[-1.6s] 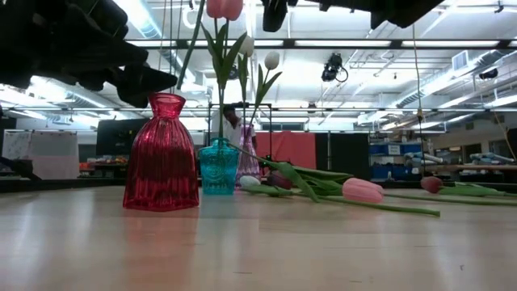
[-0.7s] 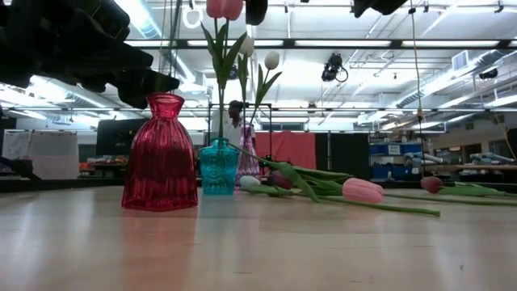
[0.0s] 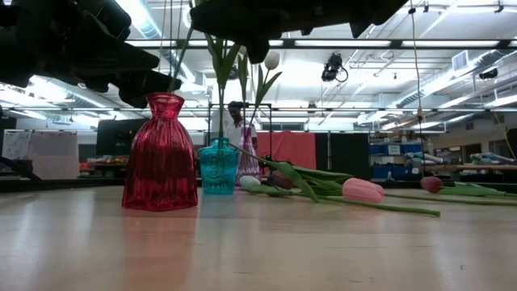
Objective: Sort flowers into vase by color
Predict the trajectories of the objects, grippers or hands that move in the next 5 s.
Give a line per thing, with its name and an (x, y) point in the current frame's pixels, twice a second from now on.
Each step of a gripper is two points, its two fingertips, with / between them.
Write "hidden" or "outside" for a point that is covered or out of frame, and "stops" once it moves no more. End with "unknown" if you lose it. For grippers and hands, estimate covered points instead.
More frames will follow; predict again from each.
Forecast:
dark red tulip: (187, 42) (198, 41) (206, 40) stops
dark red tulip: (317, 183) (317, 183) (317, 183) (317, 183) (317, 183) (319, 185) (330, 186) stops
pink tulip: (315, 179) (315, 179) (315, 179) (315, 179) (316, 183) (321, 187) (336, 188) stops
robot's left gripper: (179, 83)/(157, 61) (179, 83)/(157, 61) (182, 87)/(168, 68) stops
robot's right gripper: (194, 16)/(195, 25) (216, 48)/(216, 61) (269, 116)/(273, 117) (269, 135)/(274, 135) (271, 165)/(274, 164) (287, 181)/(289, 180) (315, 171)/(316, 171) (345, 171)/(346, 171) (377, 187)/(377, 187) (395, 191)/(395, 191) (374, 186)/(373, 184)

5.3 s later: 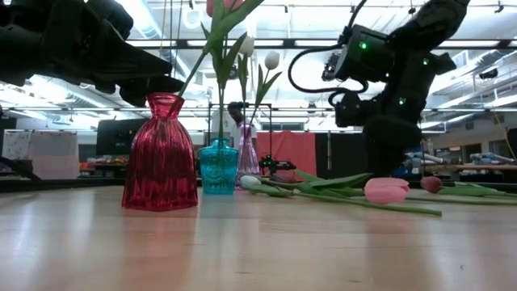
dark red tulip: (333, 185) (331, 184) (335, 130) (339, 76) (331, 28) (286, 12) (268, 9) (269, 10) hidden (173, 12) (166, 36)
robot's left gripper: (183, 85)/(171, 67) (184, 84)/(172, 67) (193, 60)/(191, 39) (201, 18)/outside outside outside outside outside outside outside outside
robot's right gripper: (366, 195)/(366, 193) (366, 196)/(366, 196) (355, 127)/(355, 127) (345, 16)/(344, 17) outside outside outside outside outside outside outside

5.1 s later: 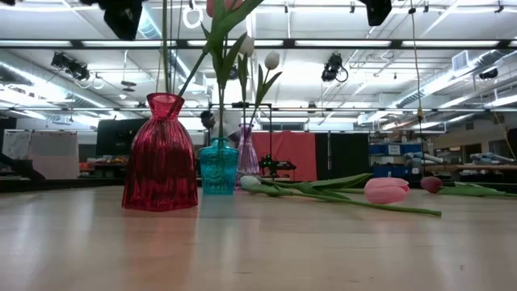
dark red tulip: (165, 42) (158, 53) (149, 51) (141, 49) (133, 44) (124, 37) (124, 37) (124, 37) (124, 37) (127, 37) (131, 41)
dark red tulip: (472, 190) (472, 190) (472, 190) (472, 190) (472, 190) (472, 190) (472, 190) (472, 190) (470, 190) (454, 177) (426, 148)
robot's left gripper: outside (168, 30)/(166, 25) (169, 55)/(155, 36) (150, 66)/(131, 46) (122, 118)/(107, 106) (126, 130)/(119, 126) (127, 129)/(121, 126) (131, 122)/(126, 116) (122, 130)/(112, 125) (123, 113)/(117, 109) (135, 76)/(140, 75)
robot's right gripper: outside outside/(326, 1) outside/(322, 9) (330, 10)/(326, 20) (364, 116)/(363, 119) (414, 161)/(415, 163) (498, 172)/(498, 169) (508, 186)/(506, 182) outside/(515, 196) (512, 199)/(512, 199) (464, 174)/(464, 174)

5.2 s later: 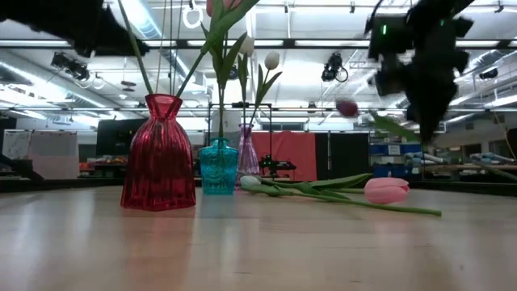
dark red tulip: (133, 42) hidden (23, 223) stops
dark red tulip: (415, 137) (355, 53) (336, 55) (309, 26) hidden hidden hidden (191, 5) hidden (173, 13) (169, 34)
robot's left gripper: (145, 54)/(150, 50) (161, 55)/(168, 53) (171, 68)/(176, 65) outside outside outside outside outside outside outside outside
robot's right gripper: (429, 144)/(429, 144) (356, 57)/(356, 57) (337, 62)/(337, 62) outside outside outside outside outside outside outside outside

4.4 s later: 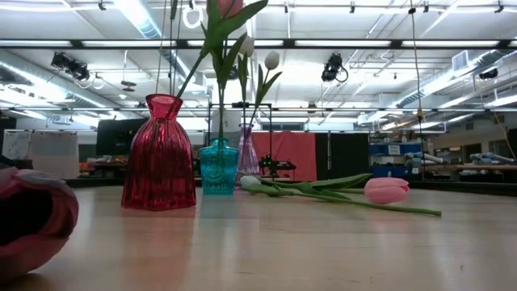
dark red tulip: (26, 223) (26, 223) (26, 223) (26, 223) (26, 223) (26, 223) (26, 223) (49, 151) (96, 43) (127, 38) (152, 38)
dark red tulip: (174, 9) (170, 30) (171, 46) (190, 44) (194, 44) stops
robot's left gripper: outside outside (176, 46)/(174, 44) (162, 65)/(145, 49) (67, 121)/(21, 92) (10, 184)/outside outside outside (102, 30)/(102, 29) outside outside
robot's right gripper: outside outside outside outside outside outside outside outside (319, 4)/(319, 8) (318, 7)/(318, 11) (315, 4)/(315, 9)

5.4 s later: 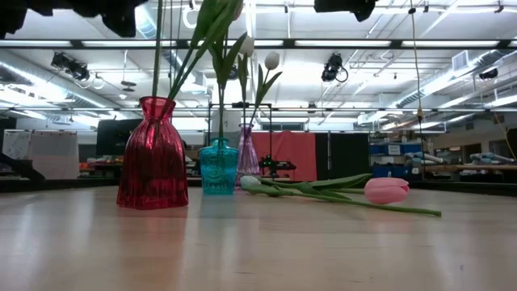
dark red tulip: (158, 47) (167, 49) (172, 56) (173, 61) (166, 64) stops
pink tulip: (339, 188) (339, 188) (339, 188) (338, 189) (336, 192) (351, 179) (375, 107) (373, 6) hidden hidden (227, 36)
robot's left gripper: outside (171, 28)/(165, 17) (156, 55)/(146, 45) (138, 45)/(126, 34) (128, 32)/(115, 18) (134, 14)/outside outside outside outside outside outside
robot's right gripper: (316, 6)/(316, 10) (308, 59)/(309, 62) (328, 154)/(329, 155) (353, 184)/(352, 185) (352, 204)/(351, 202) (358, 189)/(358, 189) (387, 115)/(387, 115) outside outside outside outside

